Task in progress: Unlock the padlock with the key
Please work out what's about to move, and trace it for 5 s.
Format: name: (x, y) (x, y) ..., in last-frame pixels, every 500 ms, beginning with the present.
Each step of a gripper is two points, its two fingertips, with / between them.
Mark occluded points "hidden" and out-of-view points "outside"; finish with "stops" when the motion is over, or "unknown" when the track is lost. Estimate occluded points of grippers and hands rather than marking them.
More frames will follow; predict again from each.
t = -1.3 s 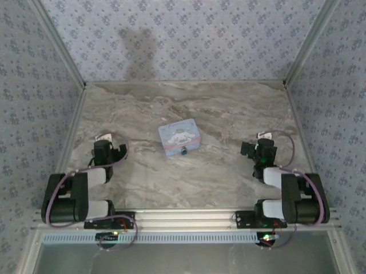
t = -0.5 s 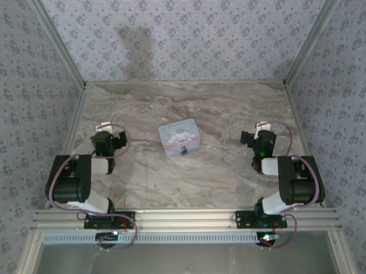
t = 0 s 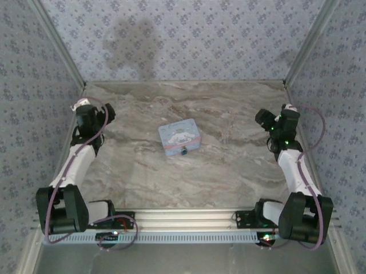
small silver key: (221, 136) hidden hidden hidden hidden hidden hidden (203, 123) (197, 120) (193, 118) (193, 117)
robot's left gripper: (90, 118)/(107, 108) (138, 148)/(151, 143) (143, 164)/(156, 159) (141, 167)/(154, 161) (139, 168)/(152, 162) (138, 170)/(151, 164) (145, 159)/(158, 153) (172, 132)/(179, 128) (191, 120)/(193, 118) stops
robot's right gripper: (261, 113)/(274, 121) (230, 145)/(240, 150) (220, 153)/(228, 156) (218, 155)/(224, 158) (219, 157)/(222, 159) (221, 158)/(221, 158) (219, 138)/(220, 138) (205, 122)/(205, 122) (196, 117)/(196, 117) stops

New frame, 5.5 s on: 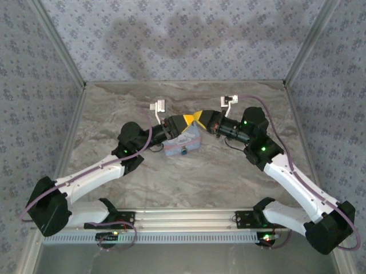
small silver key: (193, 118) (195, 118) (196, 118) (196, 119) (197, 120) (197, 119) (197, 119) (198, 120) (198, 120) (196, 120) (197, 130)
robot's left gripper: (193, 119)/(193, 117) (194, 121)/(195, 120) (194, 122)/(194, 121) (194, 123)/(195, 122) (195, 122)/(196, 120) (195, 123)/(196, 120) (197, 123)/(197, 121) (196, 123)/(196, 122) (196, 123)/(196, 123) (194, 125)/(194, 125) (195, 133)/(196, 133)
robot's right gripper: (194, 115)/(194, 116) (195, 114)/(195, 114) (199, 114)/(199, 114) (198, 116)/(198, 116) (198, 118)/(198, 119) (199, 117)/(199, 118) (198, 115)/(198, 115) (199, 118)/(199, 118) (200, 118)/(200, 118) (208, 119)/(209, 122) (211, 125)/(213, 126)

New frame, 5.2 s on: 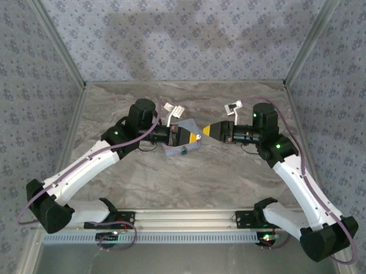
small silver key: (198, 137) (198, 142) (198, 142) (200, 140) (200, 134) (196, 131) hidden hidden (189, 139) (198, 130) (195, 124)
robot's left gripper: (195, 139)/(196, 139) (196, 143)/(196, 144) (196, 144)/(196, 144) (188, 136)/(192, 136) (186, 133)/(192, 126) (188, 133)/(191, 123) (191, 131)/(193, 123) (193, 128)/(194, 125) (192, 127)/(193, 127) (184, 119)/(184, 119) (189, 119)/(189, 119)
robot's right gripper: (204, 131)/(206, 132) (196, 138)/(199, 138) (198, 141)/(198, 141) (201, 138)/(201, 138) (203, 131)/(203, 131) (197, 126)/(198, 125) (192, 127)/(192, 126) (190, 129)/(190, 128) (189, 135)/(195, 127) (202, 128)/(209, 125) (196, 123)/(199, 123)

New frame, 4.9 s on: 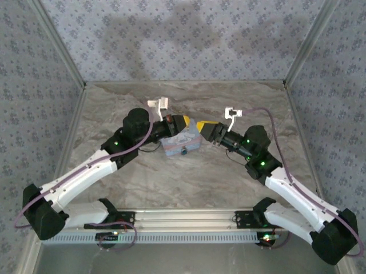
small silver key: (196, 124) (192, 123) (189, 123) (188, 122) (189, 122) (190, 123) (191, 125) (192, 127) (193, 126) (194, 125) (199, 118)
robot's left gripper: (188, 120)/(189, 119) (192, 117)/(192, 117) (192, 116)/(193, 115) (192, 114)/(192, 114) (187, 118)/(191, 117) (185, 118)/(189, 117) (189, 120)/(190, 120) (191, 120)/(193, 119) (193, 120)/(193, 120) (193, 120)/(194, 120) (171, 130)/(186, 127)
robot's right gripper: (197, 124)/(201, 123) (194, 123)/(195, 123) (191, 123)/(191, 123) (190, 122)/(190, 122) (193, 122)/(193, 122) (192, 127)/(192, 127) (193, 129)/(193, 129) (194, 129)/(194, 129) (196, 127)/(196, 127) (196, 127)/(196, 127) (203, 119)/(204, 119)

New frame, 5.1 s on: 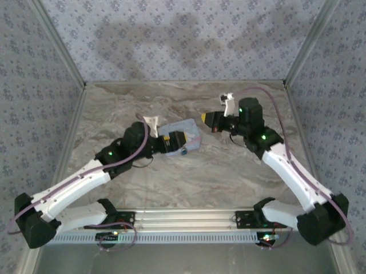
light blue cartoon tin box: (180, 137) (180, 137) (180, 137) (180, 136) (180, 136) (183, 135) (187, 135) stops
small teal padlock: (184, 151) (184, 151) hidden hidden hidden hidden (192, 150) stops
robot's left gripper: (170, 139)/(185, 136) (167, 163)/(184, 161) (168, 153)/(184, 151) (170, 154)/(186, 152) (176, 154)/(193, 157) (181, 151)/(197, 158) (189, 152)/(201, 159) (191, 152)/(201, 156) (190, 151)/(199, 154) (193, 149)/(201, 151) (193, 150)/(196, 150)
robot's right gripper: (203, 116)/(203, 116) (191, 102)/(191, 102) (188, 105)/(188, 105) (185, 113)/(185, 113) stops

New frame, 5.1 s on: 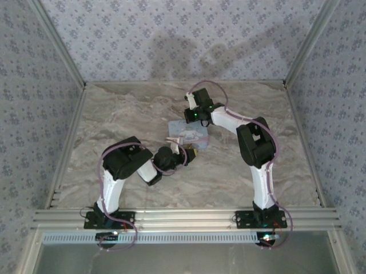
small silver key: hidden hidden hidden hidden hidden (197, 151) (195, 148) (193, 146) (193, 144) stops
light blue cartoon tin box: (188, 135) (189, 135) (189, 134) (189, 132) (189, 130) (189, 129) (189, 129) stops
small teal padlock: (194, 149) (194, 149) (192, 148) (192, 145) (192, 141) (192, 139) stops
robot's left gripper: (193, 150)/(196, 150) (194, 150)/(195, 150) (190, 150)/(191, 150) (190, 149)/(191, 148) (190, 145)/(190, 144) (191, 142)/(191, 141) (191, 140)/(192, 140) stops
robot's right gripper: (186, 116)/(186, 116) (189, 117)/(189, 117) (209, 115)/(210, 115) (216, 137)/(217, 137) (205, 156)/(205, 156) (199, 153)/(199, 153) (196, 149)/(196, 149) (196, 147)/(196, 148) (195, 146)/(195, 146) stops

